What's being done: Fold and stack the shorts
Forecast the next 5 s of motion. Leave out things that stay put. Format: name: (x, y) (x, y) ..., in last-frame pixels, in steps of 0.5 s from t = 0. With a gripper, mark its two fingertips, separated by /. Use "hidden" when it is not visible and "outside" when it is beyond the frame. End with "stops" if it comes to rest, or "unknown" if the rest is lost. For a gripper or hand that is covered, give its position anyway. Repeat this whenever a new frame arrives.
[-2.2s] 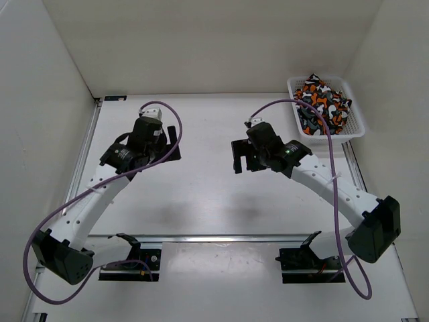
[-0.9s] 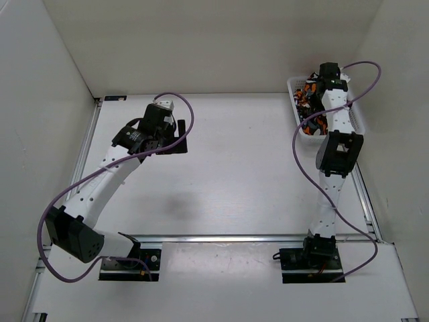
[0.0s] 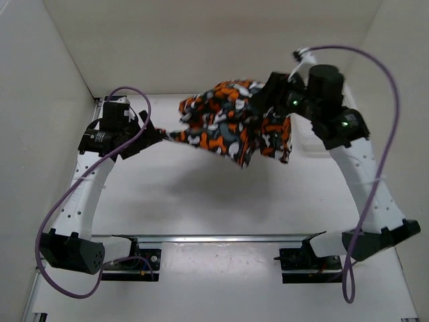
orange camouflage shorts: (236, 122) (217, 170) (213, 172) (211, 160) (209, 147) (210, 147) (210, 147) (215, 144) (223, 148) (227, 157) (221, 134)
robot's left gripper: (140, 150)/(161, 139) (143, 179)/(163, 168) (152, 203)/(169, 189) (148, 195)/(164, 181) (143, 195)/(158, 179) (139, 207)/(153, 192) (149, 191)/(149, 191) (149, 185)/(149, 185) (161, 192)/(161, 192) (167, 195)/(167, 195) (159, 158)/(159, 158)
robot's right gripper: (249, 99)/(265, 99) (258, 161)/(273, 164) (254, 207)/(267, 211) (254, 180)/(255, 180) (249, 154)/(266, 158) (258, 192)/(273, 200) (249, 185)/(259, 194) (251, 172)/(251, 172) (271, 207)/(281, 216) (264, 204)/(273, 214) (273, 156)/(273, 156)

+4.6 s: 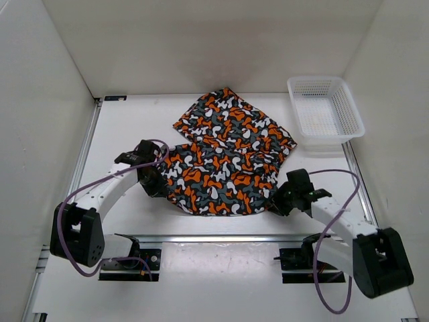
orange camouflage shorts: (227, 157) (220, 129) (205, 145) (191, 184) (205, 180) (210, 162) (213, 169) (219, 179) (224, 183) stops
robot's left gripper: (167, 195)/(167, 195) (151, 135)/(151, 135) (76, 117)/(76, 117) (80, 100)/(80, 100) (158, 88)/(158, 88) (158, 89)/(158, 89) (160, 111)/(160, 111) (179, 189)/(179, 189) (197, 206)/(198, 205) (172, 221)/(192, 210) (176, 216)/(191, 207)
robot's right gripper: (265, 203)/(269, 208) (277, 137)/(277, 137) (301, 126)/(301, 126) (306, 135)/(306, 135) (271, 127)/(271, 127) (262, 111)/(262, 111) (269, 124)/(269, 124) (284, 155)/(284, 155) (289, 166)/(289, 166) (280, 165)/(293, 171) (279, 165)/(292, 172)

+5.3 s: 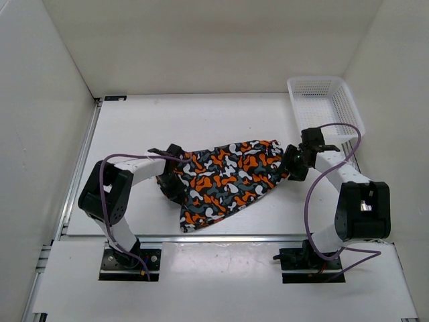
orange camouflage shorts: (223, 180) (204, 163) (206, 163) (212, 161) (212, 161) (213, 161) (216, 161) (224, 169) (229, 175) (224, 178) (207, 180)
robot's left gripper: (183, 204)/(183, 204) (147, 168)/(163, 159) (140, 160)/(159, 150) (148, 167)/(167, 158) (154, 169)/(174, 161) (157, 168)/(177, 161) (158, 167)/(170, 162) (167, 169)/(167, 169) (176, 202)/(176, 202) (169, 183)/(169, 183) (172, 179)/(172, 179)
robot's right gripper: (277, 172)/(288, 178) (271, 171)/(283, 176) (260, 149)/(260, 149) (260, 145)/(273, 149) (279, 168)/(294, 178) (273, 168)/(275, 170) (281, 169)/(281, 169) (289, 173)/(289, 173) (294, 173)/(294, 173) (280, 152)/(280, 152) (212, 162)/(212, 162)

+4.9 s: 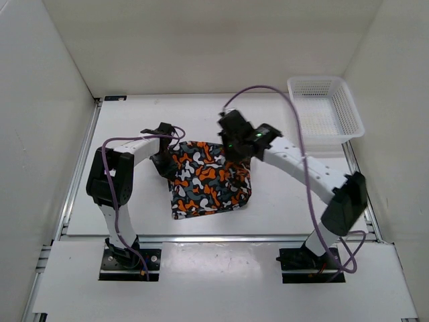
orange camouflage shorts: (210, 178) (199, 183) (189, 186) (185, 183) (185, 183) (185, 183) (187, 180) (195, 177) (198, 183) stops
robot's left gripper: (172, 179)/(172, 179) (164, 179)/(164, 179) (160, 180)/(160, 180) (135, 163)/(138, 161) (167, 179)/(178, 177) (170, 175)/(190, 172) (174, 167)/(175, 167) (173, 167)/(175, 166) (165, 166)/(177, 163) (173, 177)/(173, 177) (172, 167)/(172, 167)
robot's right gripper: (227, 156)/(227, 156) (191, 166)/(191, 166) (177, 172)/(177, 172) (172, 174)/(185, 166) (215, 178)/(232, 177) (208, 185)/(225, 186) (215, 192)/(215, 192) (230, 187)/(230, 187) (229, 191)/(243, 190) (213, 174)/(213, 174) (214, 170)/(221, 169)

